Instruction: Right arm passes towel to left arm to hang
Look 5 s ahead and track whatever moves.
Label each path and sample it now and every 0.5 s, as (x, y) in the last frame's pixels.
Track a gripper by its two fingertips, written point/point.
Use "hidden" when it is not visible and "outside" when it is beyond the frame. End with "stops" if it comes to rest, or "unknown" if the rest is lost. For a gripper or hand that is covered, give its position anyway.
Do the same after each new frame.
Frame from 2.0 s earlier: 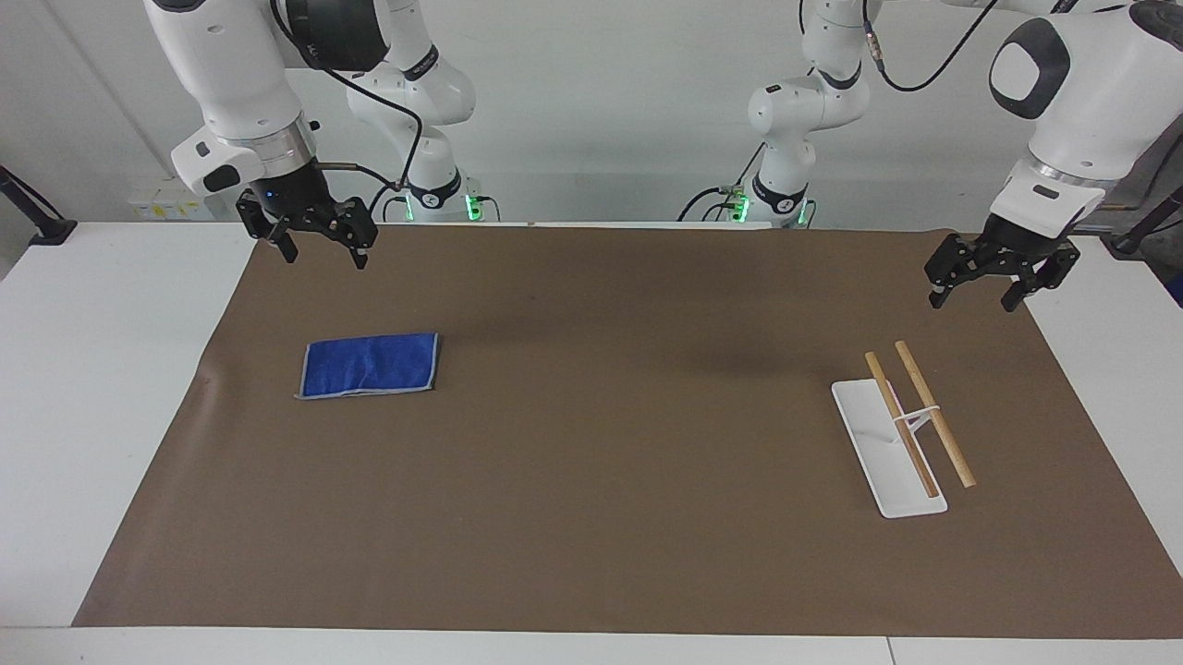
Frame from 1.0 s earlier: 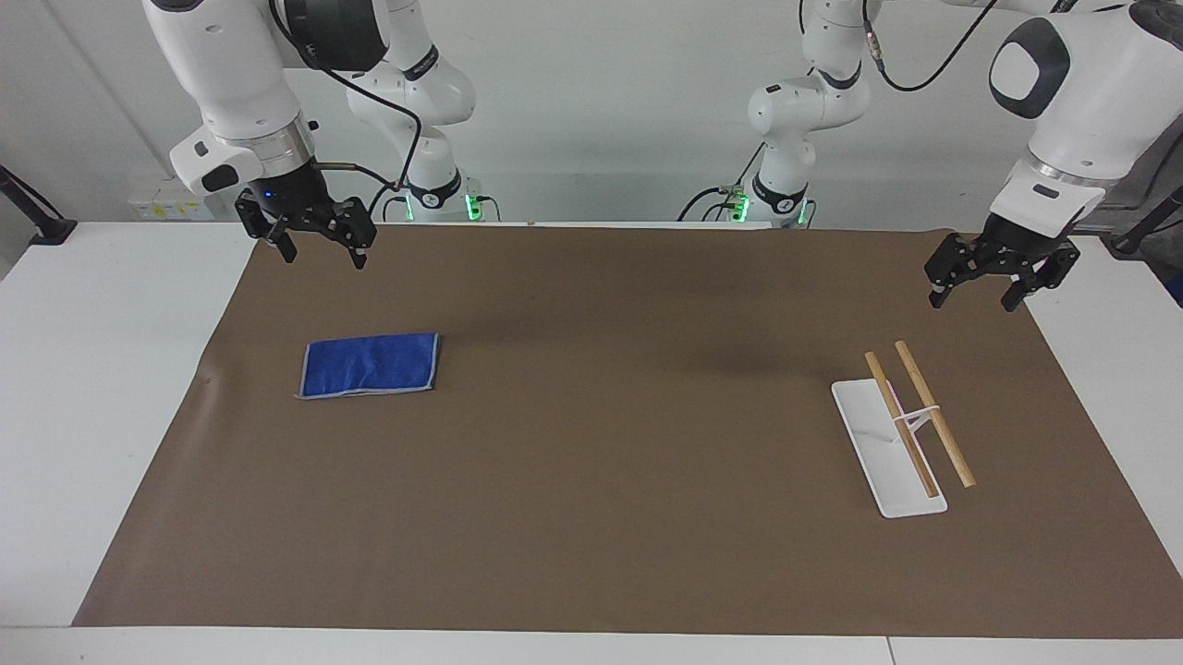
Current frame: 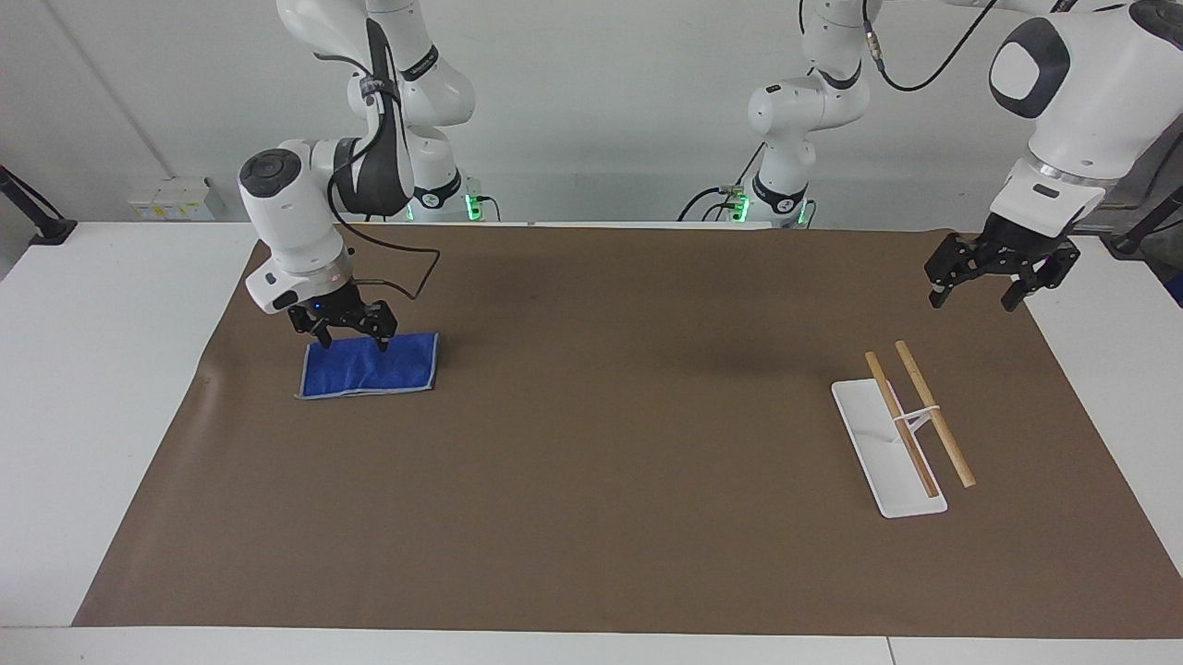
blue towel: (370, 364) (370, 364) (370, 364) (387, 361) (407, 350) (486, 322) (572, 309) (631, 314) (654, 310) stops
robot's left gripper: (938, 303)/(1006, 305) (938, 303)/(1006, 305) (938, 303)/(1006, 305) (938, 303)/(1006, 305) (938, 302)/(1006, 305) (938, 302)/(1006, 305) (918, 300)/(982, 306) (836, 298)/(871, 301) (748, 305)/(762, 295) (686, 307)/(697, 295) (679, 314)/(687, 301)
robot's right gripper: (330, 345)/(383, 348) (331, 367)/(380, 368) (345, 368)/(393, 367) (378, 364)/(392, 365) (405, 334)/(407, 334) (479, 313)/(481, 313) (561, 299)/(563, 299) (620, 306)/(622, 306) (645, 304)/(647, 304) stops

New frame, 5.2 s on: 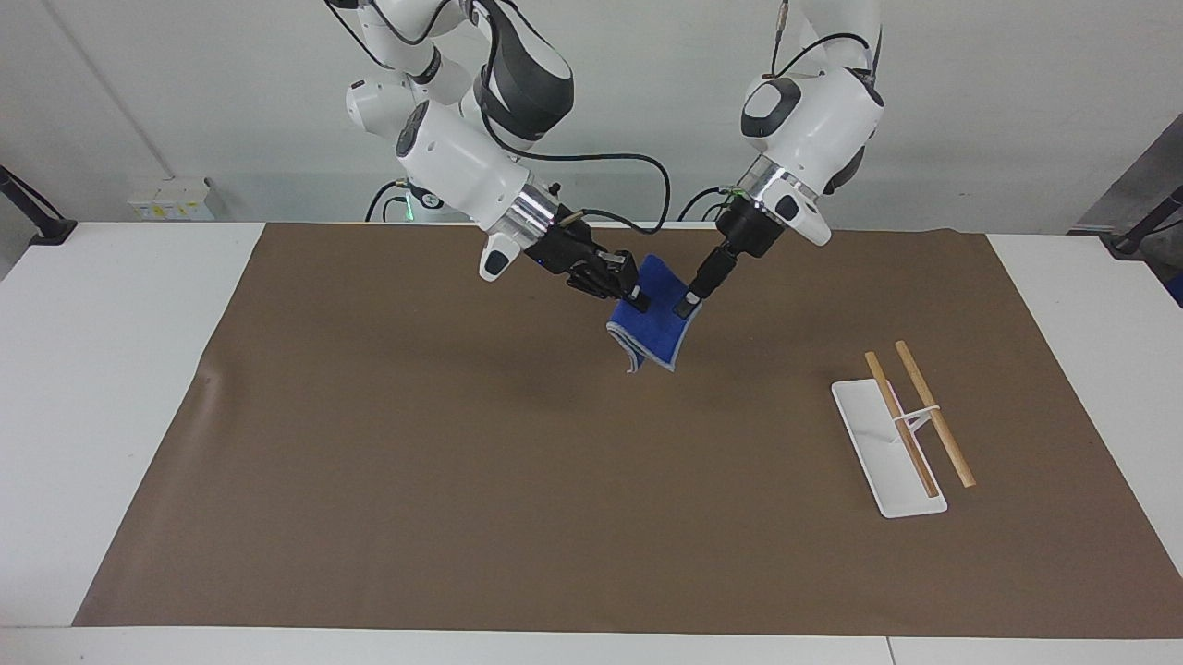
blue towel: (654, 314) (656, 314) (662, 320) (709, 352) (810, 395) (918, 411) (948, 415) (925, 417) (913, 416) stops
robot's left gripper: (681, 316)/(688, 303) (679, 320)/(682, 315) (682, 321)/(682, 321) (734, 347)/(734, 347) (838, 386)/(839, 386) (974, 405)/(974, 405) (1026, 410)/(1026, 410) (982, 402)/(982, 402) (959, 396)/(959, 395) (967, 400)/(964, 385) (997, 377)/(1000, 362)
robot's right gripper: (644, 307)/(646, 306) (644, 307)/(645, 307) (642, 307)/(645, 307) (577, 331)/(609, 329) (477, 315)/(531, 316) (387, 301)/(445, 309) (348, 298)/(406, 307) (341, 281)/(400, 288) (325, 280)/(386, 287) stops

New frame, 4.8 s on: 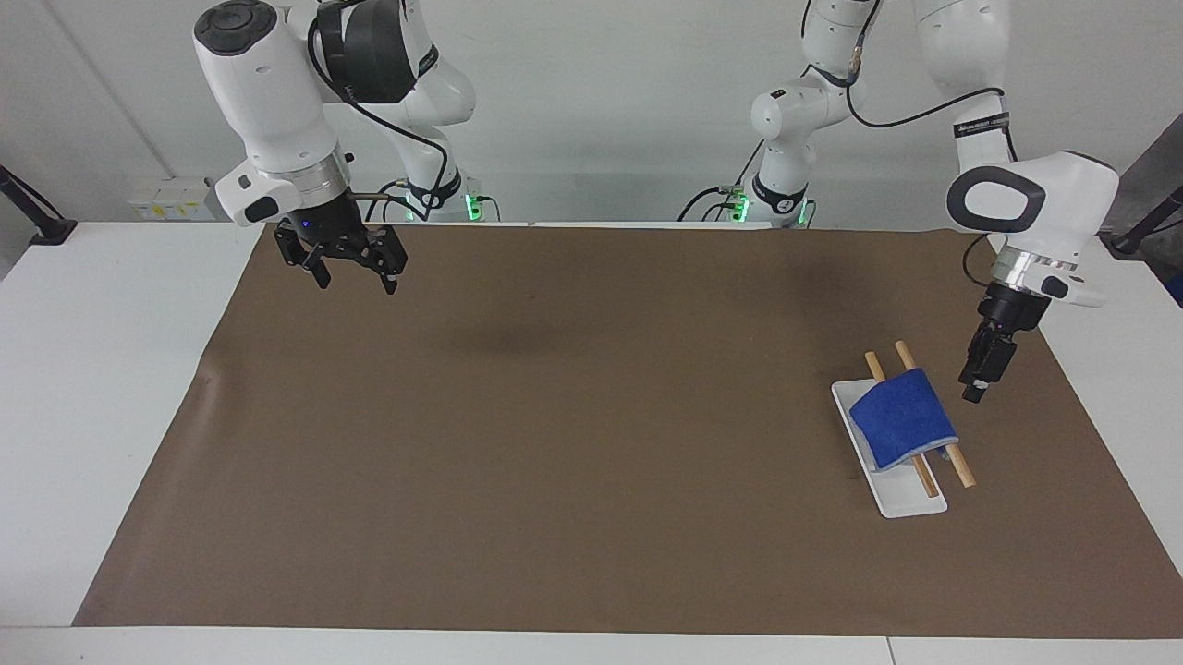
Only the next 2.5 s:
robot's left gripper: (986, 389)/(985, 374) (1010, 339)/(1028, 324) (929, 299)/(973, 287) (902, 275)/(951, 272) (902, 287)/(961, 286) (897, 290)/(965, 289)
robot's right gripper: (328, 284)/(390, 289) (328, 283)/(390, 289) (326, 278)/(387, 284) (318, 267)/(379, 274) stops

